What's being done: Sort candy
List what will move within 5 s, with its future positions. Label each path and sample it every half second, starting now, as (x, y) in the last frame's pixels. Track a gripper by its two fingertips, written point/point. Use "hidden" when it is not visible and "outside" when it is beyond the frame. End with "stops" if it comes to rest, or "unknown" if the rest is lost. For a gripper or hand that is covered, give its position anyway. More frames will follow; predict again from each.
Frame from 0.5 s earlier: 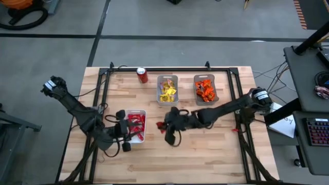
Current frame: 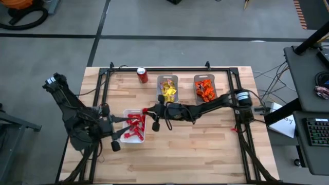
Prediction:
red wrapped candy: (145, 111) (142, 113) (139, 115) (136, 117) stops
robot's left gripper: (132, 119)/(134, 125) (130, 118)/(132, 124) (132, 122)/(133, 127) (135, 124)/(135, 129) (128, 111)/(128, 114) (122, 107)/(122, 110) (122, 107)/(122, 110) (124, 109)/(124, 112) (127, 111)/(126, 114) (129, 114)/(129, 117) (129, 113)/(129, 116)
robot's right gripper: (144, 111)/(144, 110) (137, 113)/(137, 112) (138, 117)/(140, 110) (152, 118)/(152, 110) (168, 108)/(169, 101) (181, 104)/(182, 96) (193, 101)/(195, 94) (202, 101)/(203, 95) (206, 104)/(207, 97) (210, 112)/(209, 104) (209, 113)/(208, 105)

